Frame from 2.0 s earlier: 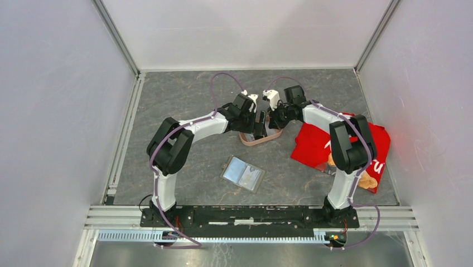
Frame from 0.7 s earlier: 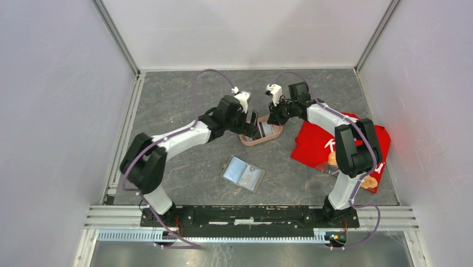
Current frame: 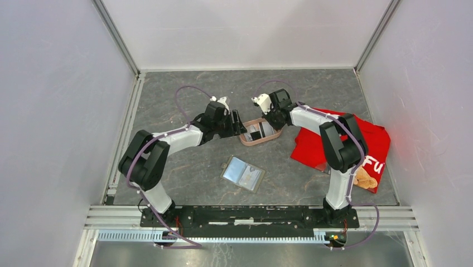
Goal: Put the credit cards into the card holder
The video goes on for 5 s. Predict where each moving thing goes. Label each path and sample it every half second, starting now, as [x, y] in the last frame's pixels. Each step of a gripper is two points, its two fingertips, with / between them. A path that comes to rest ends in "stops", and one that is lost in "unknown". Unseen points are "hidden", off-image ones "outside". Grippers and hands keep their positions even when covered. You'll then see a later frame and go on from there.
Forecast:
grey card with black stripe: [261, 131] [256, 131] [256, 131] [256, 131] [255, 131] [251, 131] [251, 131] hidden hidden hidden hidden
robot's left gripper: [235, 133]/[246, 131] [238, 140]/[246, 138] [237, 141]/[246, 138] [240, 135]/[248, 132] [238, 132]/[245, 129] [240, 123]/[247, 120] [242, 126]/[247, 123] [244, 126]/[248, 124] [243, 130]/[246, 129] stops
robot's right gripper: [275, 126]/[275, 126] [263, 129]/[263, 129] [259, 126]/[259, 126] [252, 132]/[252, 132] [252, 130]/[252, 130] [249, 132]/[249, 132] stops

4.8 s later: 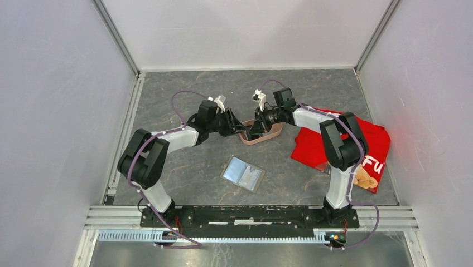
white credit card: [248, 131] [248, 131] [248, 131] hidden hidden hidden [248, 130] [246, 126] [242, 123] [247, 116] [252, 109]
robot's left gripper: [242, 131]/[246, 129] [239, 128]/[246, 126] [239, 131]/[245, 128] [244, 137]/[248, 136] [244, 137]/[249, 136] [247, 138]/[248, 137] [247, 138]/[247, 138] [246, 137]/[246, 137] [239, 131]/[239, 131] [241, 128]/[241, 128] [246, 120]/[246, 120]
robot's right gripper: [249, 133]/[249, 133] [249, 133]/[249, 133] [248, 133]/[248, 133] [248, 132]/[248, 132] [248, 134]/[248, 134] [248, 134]/[248, 134] [248, 134]/[248, 134] [254, 130]/[254, 130] [257, 130]/[257, 130] [272, 113]/[273, 111] [275, 131]/[278, 118]

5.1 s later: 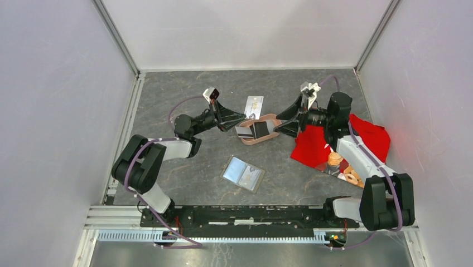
white credit card: [253, 107] [254, 114] [252, 114] [254, 121] [260, 135] [271, 163] [272, 164] [272, 153] [271, 153] [269, 155] [267, 160]
robot's left gripper: [246, 116]/[246, 116] [247, 122]/[247, 122] [246, 125]/[246, 125] [230, 118]/[231, 133] [220, 121]/[227, 139] [229, 129]/[233, 151] [233, 135]/[237, 155] [230, 141]/[239, 142] [223, 163]/[234, 161] [227, 168]/[235, 168] [222, 167]/[234, 166]
robot's right gripper: [274, 129]/[276, 117] [270, 118]/[269, 115] [255, 117]/[255, 117] [260, 126]/[260, 126] [266, 132]/[266, 132] [278, 159]/[278, 159] [279, 158]/[279, 158] [278, 152]/[278, 152] [274, 156]/[274, 156] [273, 158]/[273, 158] [271, 163]/[271, 163]

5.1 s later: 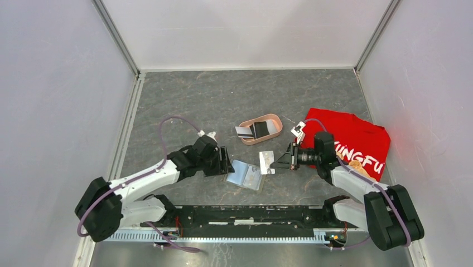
white credit card: [267, 162] [268, 160] [268, 158] [268, 158] [267, 157] [266, 158] [259, 162] [250, 168] [246, 180] [246, 185] [247, 181]
clear blue card holder: [245, 175] [252, 174] [256, 174] stops
robot's left gripper: [221, 173]/[233, 171] [231, 178]/[238, 177] [229, 165]/[242, 165] [247, 156]/[255, 156] [259, 149]/[263, 150] [264, 154]/[264, 154] [256, 157]/[256, 157] [247, 163]/[247, 163] [242, 178]/[242, 178] [246, 172]/[246, 172] [249, 166]/[249, 166]
robot's right gripper: [270, 166]/[270, 166] [270, 165]/[270, 165] [272, 162]/[272, 162] [271, 161]/[271, 161] [271, 161]/[271, 161] [270, 161]/[270, 161] [269, 167]/[270, 161] [274, 170]/[276, 153] [278, 176]/[280, 157] [277, 178]/[279, 160] [273, 168]/[273, 168]

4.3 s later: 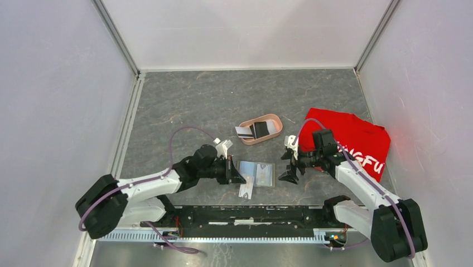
white credit card: [246, 187] [247, 182] [247, 178] [248, 175] [248, 175] [248, 176] [248, 175] [248, 175] [250, 175] [253, 175] [255, 175]
robot's left gripper: [245, 181]/[245, 181] [250, 165]/[250, 165] [248, 170]/[248, 170] [249, 169]/[249, 169] [249, 171]/[249, 171] [249, 171]/[249, 171] [249, 170]/[249, 170] [248, 168]/[248, 168] [250, 168]/[250, 168] stops
robot's right gripper: [278, 177]/[280, 159] [273, 167]/[273, 162] [273, 171]/[273, 171] [271, 174]/[271, 174] stops

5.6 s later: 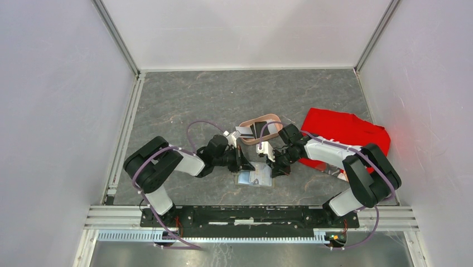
white credit card: [256, 175] [258, 175] [257, 174] [258, 175] [263, 175] [264, 175] stops
robot's left gripper: [255, 169]/[255, 169] [256, 170]/[257, 170] [251, 168]/[257, 167] [251, 171]/[254, 171] [259, 173]/[261, 173] [258, 168]/[262, 167] [255, 174]/[255, 174] [260, 175]/[260, 175] [257, 169]/[257, 169] [239, 117]/[257, 124] [224, 95]/[241, 96]
robot's right gripper: [271, 176]/[271, 176] [271, 176]/[271, 176] [271, 176]/[271, 175] [272, 175]/[272, 174] [272, 176]/[272, 176] [273, 171]/[273, 170] [275, 173]/[275, 173] [274, 175]/[274, 175] [278, 170]/[278, 170] [280, 146]/[285, 124] [258, 116]/[266, 103]

